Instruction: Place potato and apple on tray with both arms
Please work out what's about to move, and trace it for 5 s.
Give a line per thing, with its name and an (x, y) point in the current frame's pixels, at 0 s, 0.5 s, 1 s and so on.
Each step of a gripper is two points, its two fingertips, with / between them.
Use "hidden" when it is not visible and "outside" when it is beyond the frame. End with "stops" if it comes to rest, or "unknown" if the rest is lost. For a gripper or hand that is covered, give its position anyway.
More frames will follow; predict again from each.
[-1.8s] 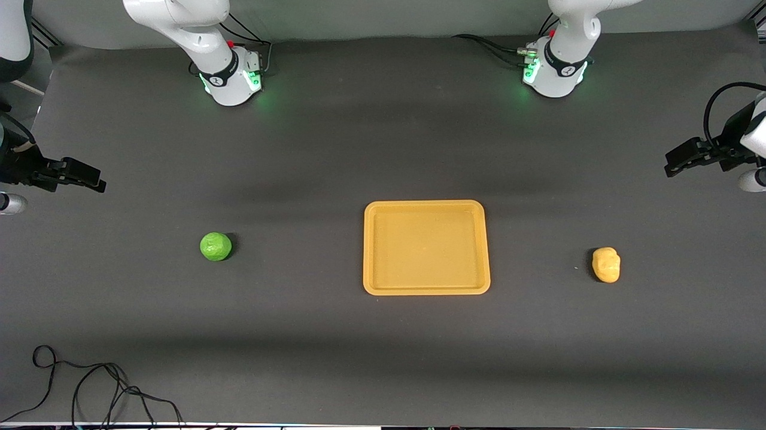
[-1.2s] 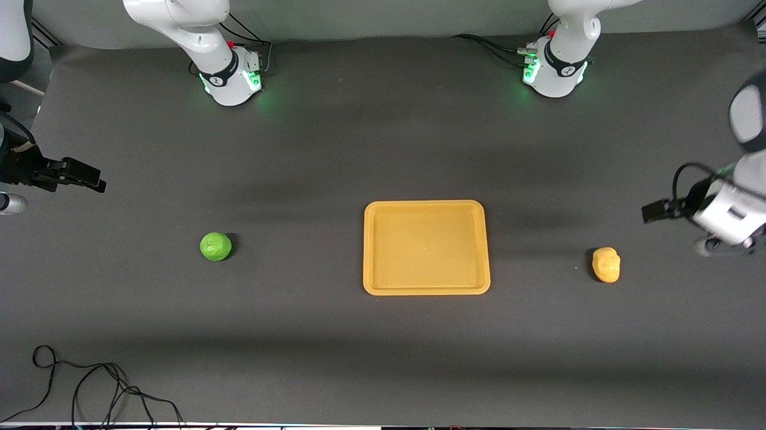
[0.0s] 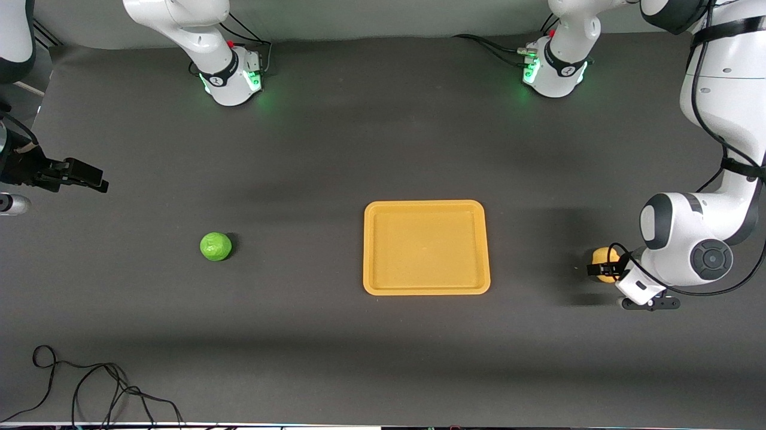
green apple: (215, 246) (215, 246) (215, 246) (215, 246) (215, 246) (215, 246) (215, 246) (215, 246) (207, 246) (180, 237) (235, 223)
yellow potato: (607, 264) (608, 255) (590, 245) (496, 227) hidden hidden (466, 245) stops
robot's left gripper: (593, 271)/(625, 270) (595, 266)/(616, 265) (587, 243)/(612, 244) (479, 236)/(503, 236) (460, 250)/(481, 250) (458, 248)/(478, 247) (461, 248)/(494, 246) (553, 242)/(595, 237) (649, 197)/(698, 191) (673, 170)/(720, 161) (687, 166)/(734, 156)
robot's right gripper: (61, 188)/(105, 188) (62, 188)/(106, 189) (66, 189)/(110, 189) (95, 193)/(140, 189) (130, 208)/(170, 204) (174, 239)/(208, 235) (188, 252)/(219, 248) (196, 250)/(226, 246) (200, 254)/(222, 251) (154, 240)/(182, 235) (206, 228)/(237, 224)

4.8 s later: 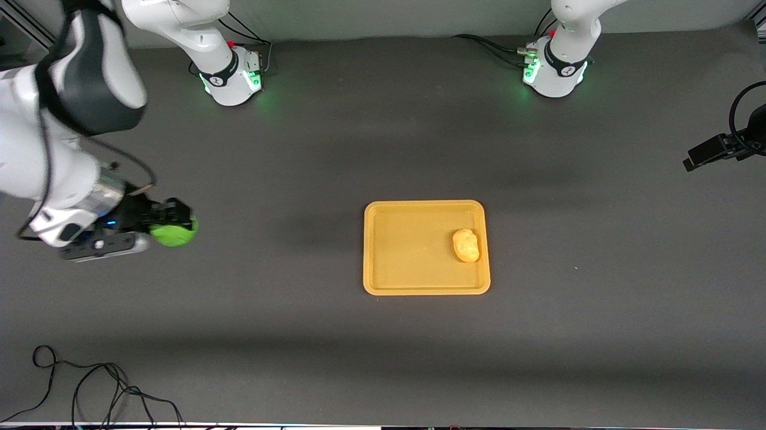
green apple: (175, 226) (325, 218) (414, 222) (414, 245) stops
robot's left gripper: (689, 166)/(735, 156) (682, 165)/(728, 157) (671, 166)/(717, 158) (669, 167)/(714, 159) (673, 168)/(718, 159) (674, 168)/(718, 158) (674, 168)/(719, 159) (675, 169)/(719, 159) (674, 169)/(720, 159) (668, 167)/(716, 159) (665, 171)/(715, 166)
robot's right gripper: (158, 232)/(189, 227) (308, 219)/(340, 218) (400, 226)/(427, 226) (401, 244)/(425, 244) (404, 244)/(428, 243) (399, 247)/(428, 246) (395, 231)/(430, 231) (304, 199)/(350, 202) (148, 207)/(197, 205) (75, 205)/(121, 201) (55, 203)/(100, 202)

